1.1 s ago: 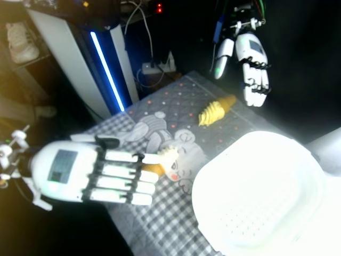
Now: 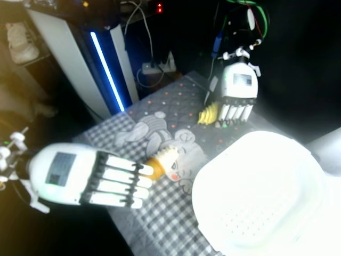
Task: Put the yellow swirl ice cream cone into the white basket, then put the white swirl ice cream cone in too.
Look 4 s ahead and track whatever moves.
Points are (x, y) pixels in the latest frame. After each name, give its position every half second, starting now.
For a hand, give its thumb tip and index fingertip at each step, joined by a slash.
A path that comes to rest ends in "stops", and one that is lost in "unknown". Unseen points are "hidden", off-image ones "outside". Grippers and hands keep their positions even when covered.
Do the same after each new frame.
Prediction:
yellow swirl ice cream cone: (216, 110) (235, 119) (267, 139) (261, 158) (260, 161) stops
white swirl ice cream cone: (157, 167) (157, 167) (157, 167) (157, 167) (157, 167) (157, 167) (157, 167) (180, 169) hidden
left robot hand: (120, 160)/(152, 171) (123, 159)/(155, 169) (129, 157)/(161, 166) (136, 151)/(172, 153) (149, 146)/(181, 140) (153, 149)/(180, 144) (155, 153)/(176, 152) (183, 152)/(216, 139) (241, 162)/(279, 152)
right robot hand: (205, 104)/(218, 126) (220, 114)/(242, 134) (244, 135)/(282, 155) (232, 135)/(273, 161) (217, 99)/(249, 119) (210, 88)/(241, 106) (207, 84)/(239, 102) (204, 83)/(235, 101) (201, 83)/(229, 100)

